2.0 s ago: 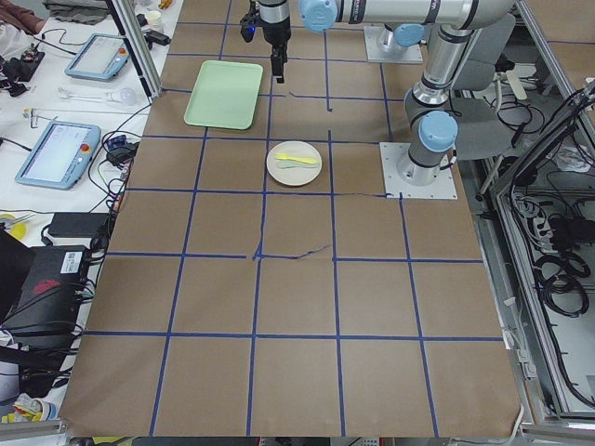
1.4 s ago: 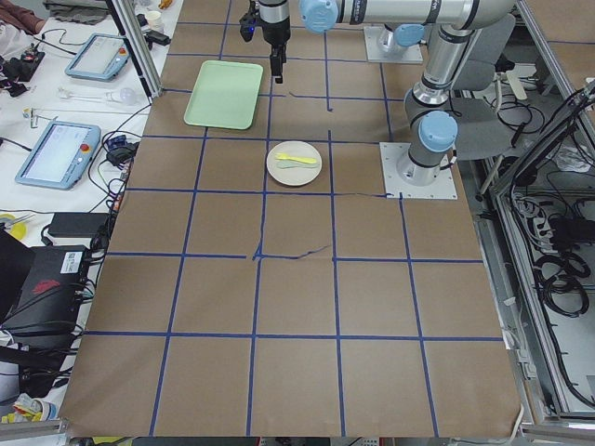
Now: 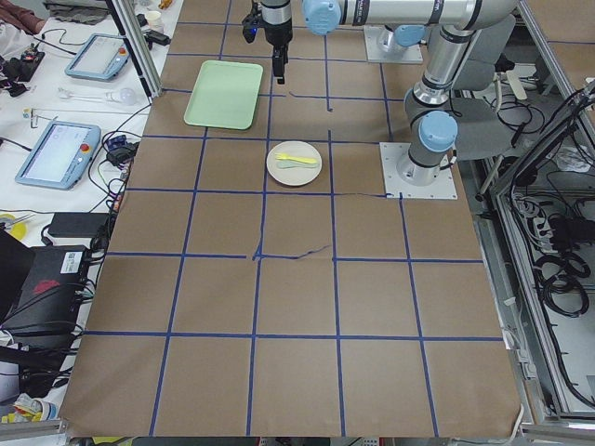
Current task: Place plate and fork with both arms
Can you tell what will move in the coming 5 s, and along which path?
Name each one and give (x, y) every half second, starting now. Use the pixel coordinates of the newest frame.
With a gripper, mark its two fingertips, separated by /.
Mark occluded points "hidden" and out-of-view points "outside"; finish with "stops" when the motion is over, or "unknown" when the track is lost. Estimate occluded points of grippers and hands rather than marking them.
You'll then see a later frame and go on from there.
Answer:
round white plate: (294, 164) (294, 164) (294, 164) (294, 164) (294, 164) (294, 164) (294, 164) (294, 164) (294, 164) (279, 151) (264, 138)
robot's left gripper: (282, 85)/(284, 66) (283, 86)/(285, 67) (286, 96)/(287, 77) (285, 117)/(283, 96) (290, 153)/(288, 131) (291, 184)/(291, 161) (294, 189)/(294, 172) (296, 191)/(295, 177) (297, 186)/(297, 184) (292, 184)/(292, 183) (274, 169)/(274, 168)

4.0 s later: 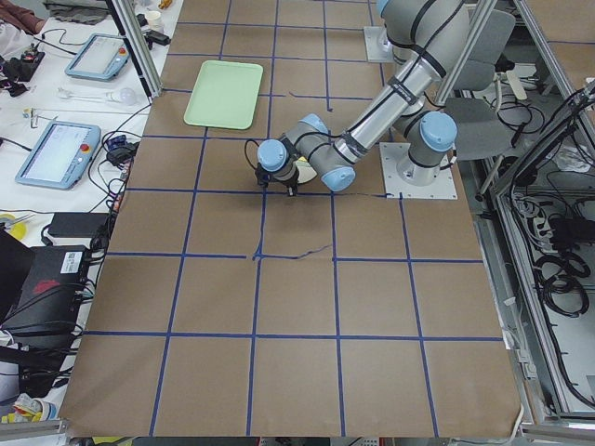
round white plate: (294, 164) (279, 151) (263, 138) (249, 125) (241, 109) (233, 94) stops
yellow plastic fork: (297, 159) hidden hidden hidden hidden hidden hidden hidden hidden hidden (232, 90)
pale green spoon: (297, 165) hidden hidden hidden hidden hidden hidden hidden (234, 96) stops
robot's left gripper: (297, 185)/(297, 184) (291, 183)/(291, 182) (272, 167)/(272, 166) (241, 131)/(241, 130) (228, 108)/(228, 107) (228, 105)/(228, 104) (226, 108)/(226, 107) (229, 111)/(229, 110) (226, 111)/(226, 93) (231, 112)/(231, 91) (252, 95)/(252, 74)
robot's right gripper: outside outside outside outside outside outside outside outside outside (253, 13)/(257, 1) (237, 55)/(241, 42)

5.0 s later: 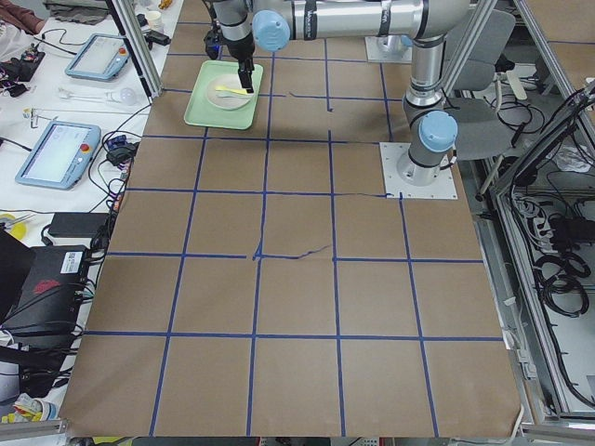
yellow plastic fork: (232, 90) (232, 90) (232, 90) (232, 90) (232, 90) (232, 90) (232, 90) (232, 90) (231, 87) (229, 83) (228, 78)
robot's left gripper: (253, 94)/(254, 73) (270, 95)/(270, 76) (273, 97)/(273, 79) (278, 101)/(278, 83) (281, 101)/(281, 83) (281, 102)/(281, 84) (280, 101)/(280, 82) (278, 99)/(278, 81) stops
robot's right gripper: (237, 58)/(240, 45) (232, 80)/(236, 67) (233, 87)/(236, 78) (235, 91)/(237, 82) (235, 91)/(238, 83) (235, 92)/(238, 83) (236, 93)/(238, 84) (236, 94)/(239, 86) (237, 93)/(238, 88) (237, 93)/(238, 90) (235, 87)/(236, 84)

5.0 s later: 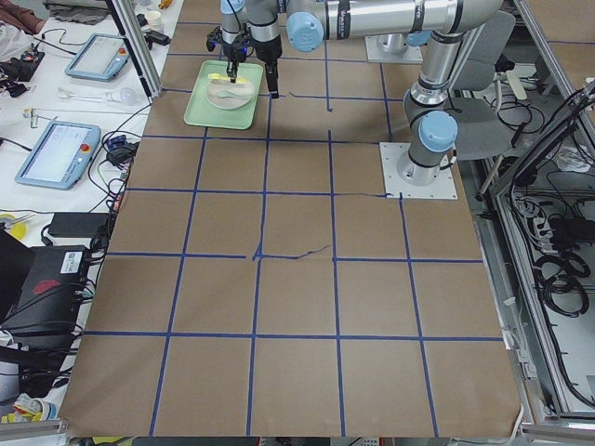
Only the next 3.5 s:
robot's left gripper: (276, 100)/(275, 82) (276, 100)/(275, 82) (275, 97)/(274, 79) (272, 90)/(273, 73) stops
robot's right gripper: (234, 86)/(235, 83) (230, 69)/(231, 66) (238, 74)/(239, 71) (239, 73)/(240, 66) (242, 45)/(245, 32) (263, 13)/outside (276, 4)/outside outside

